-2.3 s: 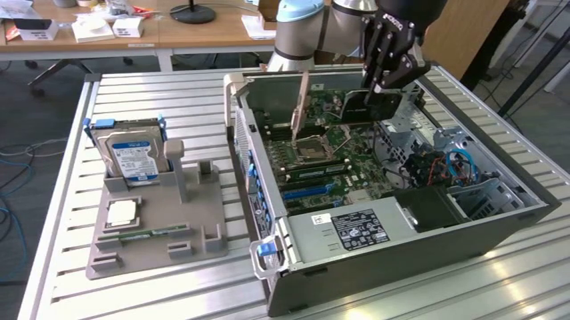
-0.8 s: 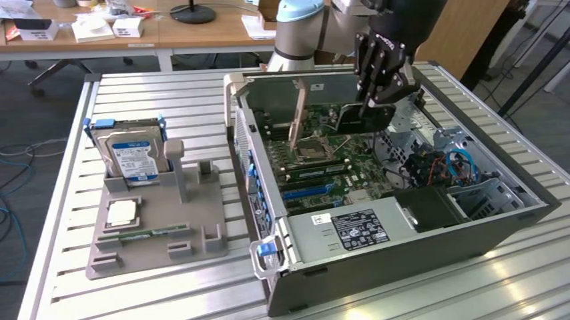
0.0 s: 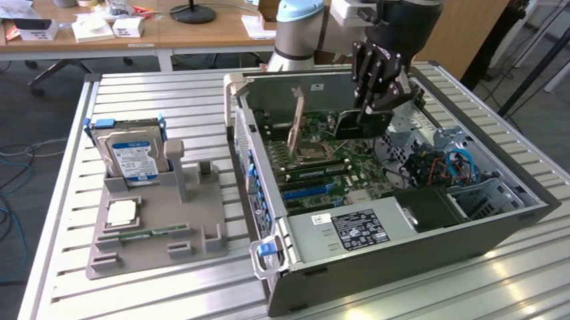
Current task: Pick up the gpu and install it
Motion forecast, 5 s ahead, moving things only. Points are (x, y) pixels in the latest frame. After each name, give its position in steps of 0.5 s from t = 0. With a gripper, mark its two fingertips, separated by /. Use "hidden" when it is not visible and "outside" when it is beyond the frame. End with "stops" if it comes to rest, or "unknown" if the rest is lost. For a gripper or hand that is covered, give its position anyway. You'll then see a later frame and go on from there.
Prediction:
graphics card with metal bracket: (341, 125) (339, 129) (338, 133) (336, 138) (335, 141) (333, 145) (332, 148) (331, 152) (330, 155) (328, 158) (327, 160)
gripper: (358, 115)/(362, 122) (356, 119)/(360, 126) (354, 123)/(359, 130) (353, 128)/(357, 135) (351, 132)/(355, 139) (350, 136)/(354, 143) (348, 139)/(352, 146) (347, 143)/(351, 150) (345, 146)/(349, 153) (343, 149)/(347, 156) (342, 151)/(346, 158)

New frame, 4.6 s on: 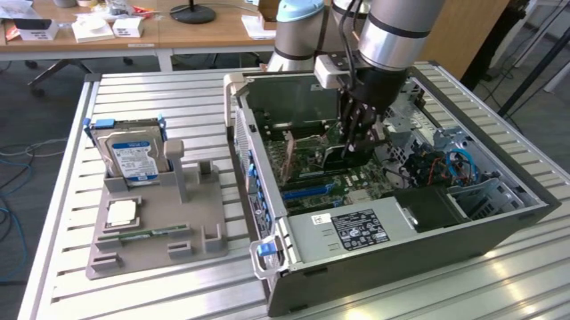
graphics card with metal bracket: (328, 158) (327, 160) (326, 162) (324, 164) (324, 165) (323, 166) (322, 167) (320, 168) (317, 169) stops
gripper: (343, 149)/(347, 156) (342, 152)/(345, 159) (341, 154)/(344, 161) (339, 156)/(343, 163) (338, 158)/(342, 165) (338, 158)/(342, 165) (337, 159)/(340, 166) (334, 159)/(337, 166) (331, 160)/(334, 167) (328, 161)/(331, 168) (326, 162)/(330, 169)

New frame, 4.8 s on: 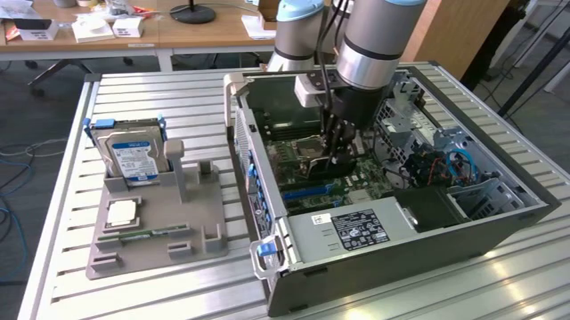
gripper: (327, 161)/(331, 168) (326, 164)/(329, 171) (325, 165)/(328, 172) (324, 165)/(327, 172) (323, 166)/(327, 173) (322, 166)/(326, 173) (322, 166)/(325, 173) (321, 168)/(325, 175) stops

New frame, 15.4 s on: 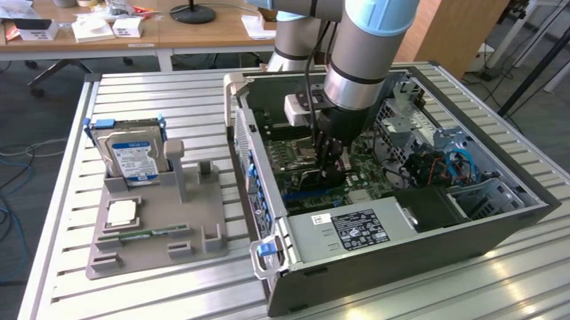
gripper: (319, 173)/(322, 180) (318, 173)/(321, 180) (318, 173)/(321, 180) (318, 173)/(321, 180) (318, 173)/(321, 180) (318, 172)/(322, 181) (317, 172)/(322, 182) (317, 172)/(322, 182) (318, 171)/(322, 181) (319, 166)/(324, 176) (321, 159)/(326, 169)

